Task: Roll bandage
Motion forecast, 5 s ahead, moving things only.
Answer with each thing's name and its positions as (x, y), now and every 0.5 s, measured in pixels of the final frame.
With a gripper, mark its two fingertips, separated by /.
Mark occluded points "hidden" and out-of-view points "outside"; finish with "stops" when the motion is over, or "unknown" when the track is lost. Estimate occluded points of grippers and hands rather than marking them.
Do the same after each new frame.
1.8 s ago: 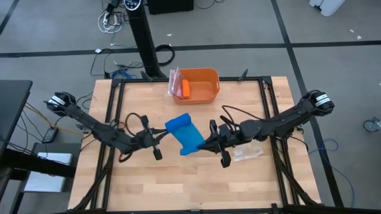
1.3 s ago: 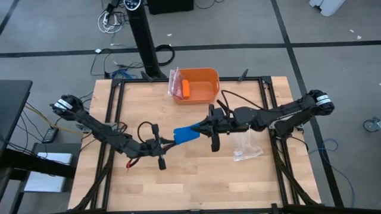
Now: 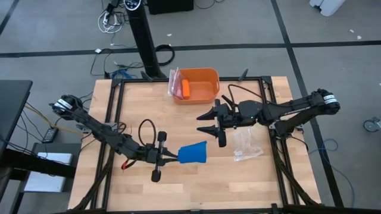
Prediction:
blue bandage: (193, 153) (192, 153) (191, 153) (190, 152) (190, 147) (192, 142) (194, 139) stops
robot's left gripper: (182, 159)/(182, 159) (180, 159)/(180, 159) (179, 157)/(179, 157) (179, 155)/(179, 156) (179, 153)/(179, 153) (181, 144)/(181, 144) (186, 144)/(186, 145) (186, 144)/(186, 145) (186, 146)/(186, 146) stops
robot's right gripper: (197, 129)/(196, 119) (207, 140)/(205, 129) (209, 156)/(206, 143) (199, 154)/(197, 142) (197, 146)/(197, 146) (199, 151)/(199, 151) (199, 149)/(198, 147) (199, 150)/(198, 141) (198, 150)/(197, 142) (200, 153)/(198, 145) (212, 135)/(214, 130)

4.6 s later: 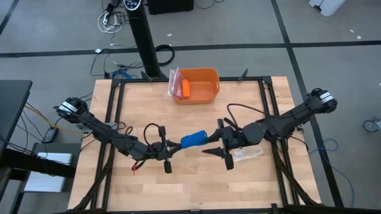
blue bandage: (194, 139) (194, 139) (193, 138) (193, 136) (193, 134) hidden hidden hidden hidden (154, 148) hidden
robot's left gripper: (186, 145)/(186, 146) (186, 149)/(186, 149) (186, 144)/(186, 145) (186, 142)/(186, 143) (186, 143)/(186, 143) (185, 145)/(185, 145) (159, 142)/(159, 142) (142, 149)/(142, 149) (150, 148)/(149, 149) (151, 145)/(150, 147) (152, 147)/(152, 147)
robot's right gripper: (203, 152)/(201, 144) (208, 137)/(209, 134) (192, 142)/(192, 142) (191, 145)/(191, 145) (191, 146)/(191, 146) (210, 154)/(210, 153) (211, 151)/(211, 151) (210, 148)/(210, 148) stops

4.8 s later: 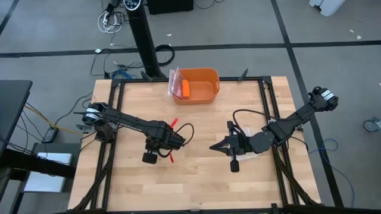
robot's left gripper: (151, 146)/(151, 146) (151, 144)/(151, 146) (149, 142)/(149, 144) (148, 141)/(148, 143) (167, 136)/(167, 137) (203, 166)/(203, 167) (199, 170)/(199, 170) (199, 170)/(199, 170) (197, 164)/(197, 164) (193, 164)/(193, 164) (192, 164)/(192, 165)
robot's right gripper: (210, 148)/(210, 148) (210, 149)/(210, 148) (210, 149)/(210, 148) (210, 149)/(210, 148) (214, 153)/(214, 152) (237, 158)/(237, 154) (251, 160)/(250, 154) (249, 156)/(249, 154) (244, 157)/(244, 157) (248, 156)/(248, 151) (248, 153)/(248, 151)

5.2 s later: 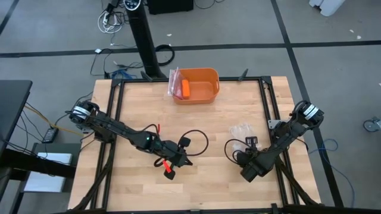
clear zip bag: (245, 139) (245, 138) (244, 138) (238, 146) (223, 160) (218, 158) (214, 155) (212, 151) (210, 149) (195, 145) (191, 146)
robot's left gripper: (192, 164)/(192, 165) (192, 164)/(192, 165) (192, 164)/(192, 165) (195, 160)/(195, 160) (203, 156)/(201, 162) (205, 152)/(204, 159) (205, 151)/(204, 156) (205, 148)/(205, 148) (201, 144)/(201, 144) (180, 134)/(180, 135) (177, 139)/(177, 139)
robot's right gripper: (248, 152)/(248, 152) (246, 154)/(246, 151) (248, 149)/(247, 148) (240, 155)/(240, 155) (225, 157)/(225, 157) (219, 153)/(219, 153) (217, 152)/(217, 152) (215, 150)/(215, 148) (224, 143)/(225, 138) (214, 143)/(215, 140) (212, 147)/(212, 142)

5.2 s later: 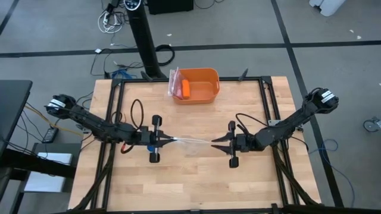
clear zip bag: (192, 147) (191, 149) (190, 150) (194, 145) (196, 144) (196, 145) (196, 146) (196, 147) (186, 140) (176, 127) (171, 121)
robot's left gripper: (177, 140)/(177, 140) (178, 141)/(178, 141) (181, 142)/(181, 142) (191, 144)/(191, 144) (197, 142)/(197, 142) (194, 140)/(194, 140) (192, 144)/(192, 144) (190, 144)/(190, 144) (173, 135)/(173, 135) (161, 122)/(161, 122) (157, 117)/(157, 117)
robot's right gripper: (212, 146)/(211, 142) (209, 146)/(209, 143) (200, 144)/(200, 144) (197, 140)/(197, 140) (195, 140)/(195, 140) (199, 144)/(199, 144) (200, 144)/(200, 144) (202, 147)/(203, 140) (212, 147)/(215, 134) (189, 156)/(189, 143) (164, 152)/(163, 141)

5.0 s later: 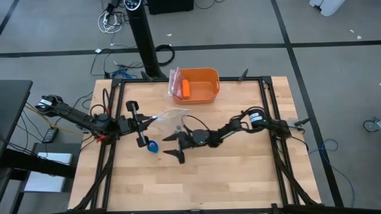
blue bandage: (152, 147) (152, 147) (152, 145) (154, 156) (163, 165) (180, 168) (187, 155) (184, 136) (187, 137) (195, 151) (204, 146)
clear zip bag: (171, 121) (169, 128) (170, 128) (172, 129) (172, 125) (173, 124) (175, 131) (179, 141) (180, 140) (178, 134) (179, 133)
robot's left gripper: (157, 117)/(157, 117) (157, 118)/(157, 118) (157, 117)/(157, 118) (157, 117)/(157, 117) (159, 116)/(159, 116) (160, 116)/(160, 116) (164, 128)/(164, 128) (168, 134)/(168, 135) (169, 133)/(169, 133) (168, 127)/(168, 127) (168, 127)/(168, 127)
robot's right gripper: (164, 152)/(163, 141) (152, 153)/(152, 142) (151, 148)/(151, 138) (151, 147)/(151, 146) (165, 172)/(164, 170) (177, 166)/(176, 164) (191, 151)/(190, 149) (184, 137)/(184, 135) (189, 139)/(189, 137) (194, 158)/(194, 156) (206, 143)/(206, 142)

